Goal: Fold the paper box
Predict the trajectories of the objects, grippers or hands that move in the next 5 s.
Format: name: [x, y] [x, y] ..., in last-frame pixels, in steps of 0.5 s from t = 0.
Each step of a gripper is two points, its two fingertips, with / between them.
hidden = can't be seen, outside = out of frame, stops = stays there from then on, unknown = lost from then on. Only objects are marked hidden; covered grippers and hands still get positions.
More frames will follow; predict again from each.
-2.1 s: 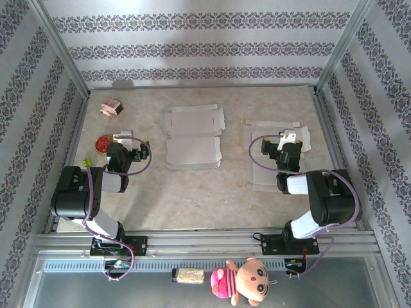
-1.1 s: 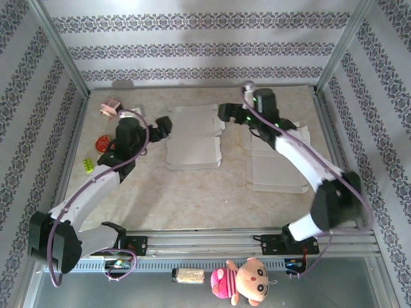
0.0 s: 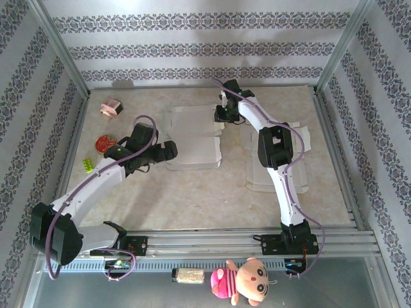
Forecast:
white and blue paper box: [193, 137] [188, 158] [186, 165] [187, 156] [190, 156] [193, 155] [193, 150] [201, 151] stops
robot's left gripper: [151, 156]/[173, 151] [137, 150]/[155, 143] [146, 156]/[152, 154] [152, 145]/[152, 145] [161, 134]/[161, 134] [163, 130]/[163, 130] [159, 123]/[168, 126] [134, 130]/[144, 126] [164, 126]/[166, 124] [173, 122]/[173, 122] [180, 124]/[180, 123]
robot's right gripper: [218, 120]/[223, 121] [213, 134]/[213, 134] [210, 141]/[210, 141] [208, 126]/[216, 124] [201, 119]/[204, 105] [199, 125]/[199, 121] [197, 117]/[198, 116] [203, 119]/[203, 119] [203, 122]/[203, 122] stops

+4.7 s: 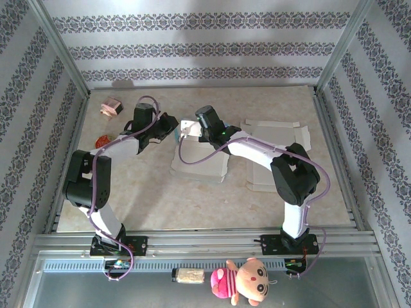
white and blue paper box: [204, 152] [203, 152] [202, 152] [202, 153] [202, 153] [203, 154] [204, 154] [205, 155] [196, 160] [196, 161] [200, 159]
robot's left gripper: [178, 123]/[178, 123] [180, 125]/[181, 125] [178, 141]/[179, 141] [175, 143]/[181, 143] [181, 142]/[186, 142] [182, 146]/[188, 146] [160, 122]/[170, 122] [171, 124]/[178, 125] [177, 124]/[177, 124] [179, 123]/[179, 123] [183, 124]/[183, 124]
robot's right gripper: [201, 123]/[201, 123] [203, 123]/[203, 123] [204, 124]/[204, 123] [204, 123]/[204, 123] [204, 124]/[204, 123] [206, 124]/[206, 124] [206, 124]/[206, 123] [206, 124]/[206, 123] [201, 132]/[202, 128] [198, 116]/[208, 110] [205, 124]/[212, 126]

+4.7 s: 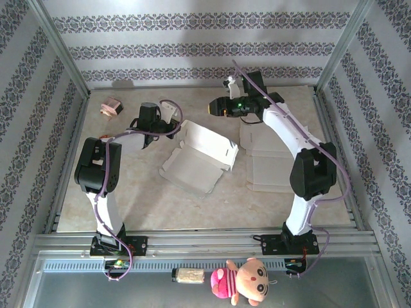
white and blue paper box: [200, 158] [200, 160] [193, 160] [191, 161] [192, 159] [198, 157] [204, 157] [207, 157] stops
robot's left gripper: [181, 124]/[181, 124] [183, 124]/[183, 124] [184, 124]/[184, 124] [184, 124]/[184, 124] [185, 122]/[185, 122] [185, 124]/[185, 124] [188, 128]/[189, 129] [184, 138]/[189, 138] [167, 127]/[177, 133] [175, 126]/[183, 135] [184, 128]/[189, 137]
robot's right gripper: [208, 111]/[217, 111] [203, 130]/[208, 132] [202, 134]/[206, 135] [200, 136]/[206, 136] [202, 138]/[206, 137] [208, 133]/[210, 131] [210, 134]/[212, 132] stops

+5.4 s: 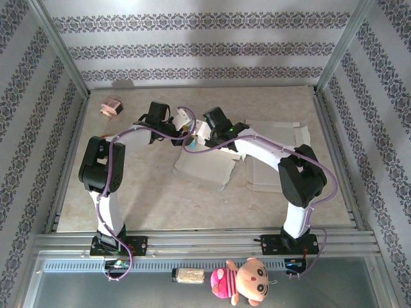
white and blue paper box: [209, 156] [209, 155] [209, 155] [207, 156] [207, 157] [207, 157] [208, 152] [208, 151] [209, 150] [202, 166] [201, 173]
robot's left gripper: [189, 129]/[194, 138] [193, 130]/[195, 132] [194, 128]/[195, 129] [186, 133]/[192, 137] [184, 136]/[190, 140] [185, 136]/[186, 136] [188, 131]/[190, 132] [188, 130]/[193, 133] [191, 130]/[195, 132] [181, 147]/[182, 147] [172, 148]/[181, 148]
robot's right gripper: [210, 137]/[211, 133] [211, 136]/[212, 132] [212, 134]/[214, 130] [207, 137]/[209, 134] [207, 137]/[208, 134] [207, 137]/[208, 133] [207, 136]/[209, 133] [207, 136]/[209, 133] [208, 135]/[210, 132] [200, 142]/[201, 138] [200, 149]/[203, 143]

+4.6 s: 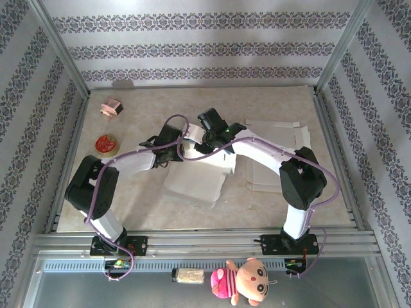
white and blue paper box: [200, 170] [201, 174] [202, 176] [202, 178] [204, 179] stops
robot's left gripper: [177, 152]/[180, 152] [170, 146]/[180, 146] [164, 143]/[175, 137] [177, 144]/[184, 140] [179, 148]/[184, 145] stops
robot's right gripper: [198, 145]/[199, 140] [201, 149]/[203, 143] [199, 149]/[200, 142] [197, 146]/[200, 137] [215, 141]/[226, 144] [218, 152]/[232, 160] [221, 152]/[229, 156] [227, 155]/[239, 160] [229, 179]/[238, 182] [226, 170]/[237, 174] [226, 167]/[238, 172]

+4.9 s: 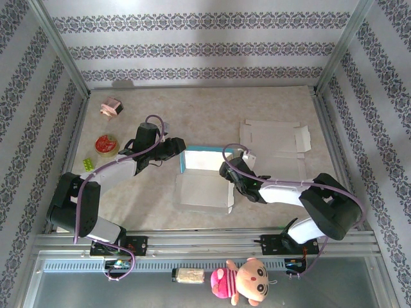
white and blue paper box: [206, 179] [205, 180] [209, 182] [210, 182] [211, 183] [210, 184] [210, 184] [210, 183] [201, 179] [191, 176] [188, 171]
robot's left gripper: [181, 149]/[186, 146] [181, 149]/[186, 146] [183, 151]/[188, 148] [183, 151]/[188, 149] [184, 151]/[189, 149] [184, 151]/[189, 149] [184, 151]/[189, 149] [177, 135]/[190, 137] [185, 145]/[197, 163] [181, 147]/[193, 162] [177, 142]/[192, 160]
robot's right gripper: [225, 166]/[238, 172] [228, 170]/[236, 174] [228, 172]/[241, 180] [231, 172]/[238, 176] [224, 174]/[230, 176] [224, 168]/[235, 171] [239, 165]/[259, 166] [243, 169]/[246, 168] [224, 153]/[224, 153] [216, 153]/[216, 153] [214, 150]/[214, 150]

